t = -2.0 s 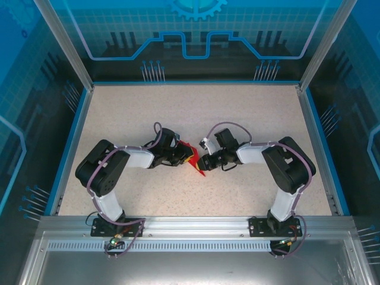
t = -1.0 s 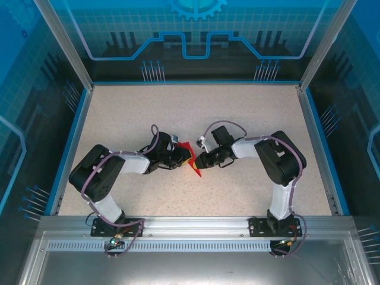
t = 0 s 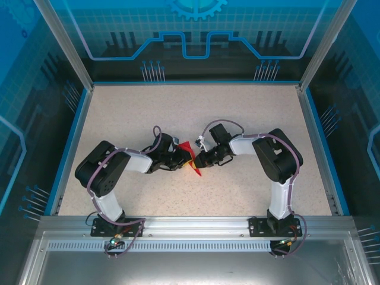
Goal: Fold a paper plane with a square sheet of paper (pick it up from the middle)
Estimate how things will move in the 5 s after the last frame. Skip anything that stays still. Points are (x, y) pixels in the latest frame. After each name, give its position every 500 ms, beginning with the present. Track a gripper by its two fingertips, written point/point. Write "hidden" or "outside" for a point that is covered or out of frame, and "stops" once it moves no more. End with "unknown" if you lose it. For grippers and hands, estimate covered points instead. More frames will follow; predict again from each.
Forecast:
robot's right gripper: (194, 167)/(195, 167) (194, 167)/(196, 167) (196, 169)/(197, 169) (197, 170)/(198, 170) (198, 173)/(199, 173) (199, 167)/(201, 167) (194, 170)/(194, 170) (195, 172)/(195, 172) (198, 174)/(198, 174) (205, 179)/(205, 179) (196, 170)/(197, 170)

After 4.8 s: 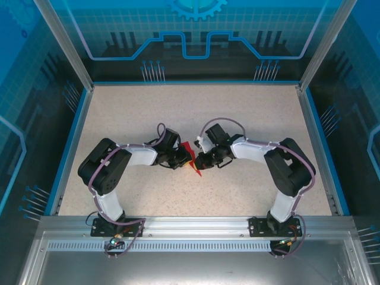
robot's left gripper: (190, 161)/(190, 160) (190, 161)/(191, 160) (192, 163)/(193, 163) (188, 159)/(189, 159) (182, 151)/(183, 151) (180, 150)/(180, 149) (167, 142)/(168, 141) (178, 142)/(179, 142) (193, 161)/(193, 161) (193, 162)/(193, 162) (182, 151)/(182, 151)

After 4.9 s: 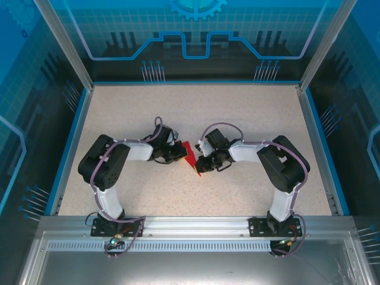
robot's left gripper: (186, 155)/(186, 155) (179, 147)/(179, 147) (166, 138)/(166, 138) (185, 151)/(185, 151) (185, 155)/(185, 155) (186, 153)/(186, 153) (186, 153)/(186, 153) (186, 153)/(186, 153) (186, 153)/(186, 153) (186, 153)/(186, 153) (183, 148)/(191, 144)
robot's right gripper: (198, 172)/(198, 172) (197, 171)/(197, 171) (197, 171)/(197, 171) (196, 170)/(196, 170) (196, 170)/(196, 170) (191, 164)/(191, 164) (190, 164)/(190, 164) (190, 159)/(190, 159) (195, 165)/(195, 165) (202, 174)/(202, 174) (208, 155)/(220, 155)

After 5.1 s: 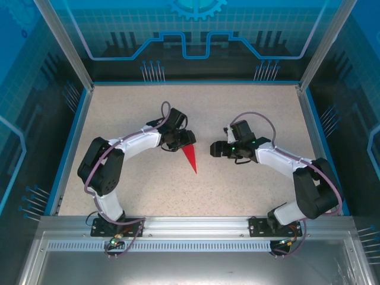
red folded paper plane: (188, 150) (188, 150) (188, 150) (188, 150) (189, 151) (189, 151) (196, 153) (200, 155) stops
robot's left gripper: (182, 146)/(192, 142) (183, 147)/(198, 146) (179, 151)/(192, 151) (182, 150)/(197, 150) (183, 150)/(193, 151) (184, 150)/(187, 150) (187, 143)/(187, 143) (195, 154)/(195, 154) (195, 157)/(195, 157) stops
robot's right gripper: (212, 151)/(226, 152) (224, 149)/(241, 153) (224, 149)/(242, 154) (224, 150)/(241, 154) (224, 150)/(242, 154) (224, 150)/(242, 154) (224, 147)/(239, 151) (211, 149)/(220, 150) (196, 156)/(202, 156) (200, 156)/(207, 157) (199, 161)/(208, 161)

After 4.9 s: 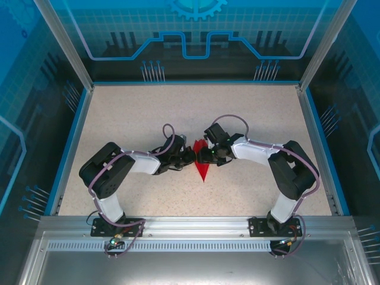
red folded paper plane: (201, 157) (202, 157) (203, 157) (203, 157) (206, 155) (210, 153) (209, 154) (206, 151) (203, 144) (199, 136) (196, 128)
robot's left gripper: (195, 157)/(195, 157) (195, 156)/(195, 156) (198, 155)/(198, 155) (198, 155)/(198, 155) (188, 155)/(196, 150) (164, 155)/(181, 147) (160, 158)/(178, 150) (158, 159)/(176, 151) (153, 160)/(172, 152) stops
robot's right gripper: (200, 160)/(209, 160) (198, 164)/(207, 165) (200, 165)/(206, 165) (203, 164)/(205, 165) (208, 163)/(208, 163) (211, 160)/(213, 160) (212, 161)/(214, 161) (212, 161)/(213, 160) (198, 138)/(199, 138) (196, 134)/(198, 133) (196, 133)/(199, 132)

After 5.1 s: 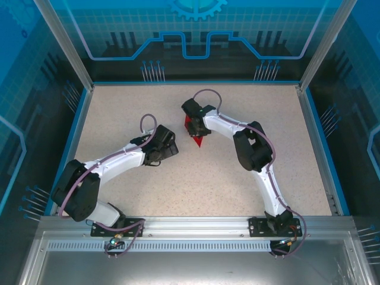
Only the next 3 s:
robot's left gripper: (151, 156)/(171, 149) (133, 140)/(154, 132) (110, 145)/(131, 138) (114, 143)/(135, 139) (121, 138)/(141, 137) (123, 133)/(143, 132) (124, 133)/(144, 133)
robot's right gripper: (195, 133)/(200, 133) (208, 106)/(230, 106) (264, 131)/(286, 135) (253, 134)/(274, 134) (246, 133)/(266, 131) stops

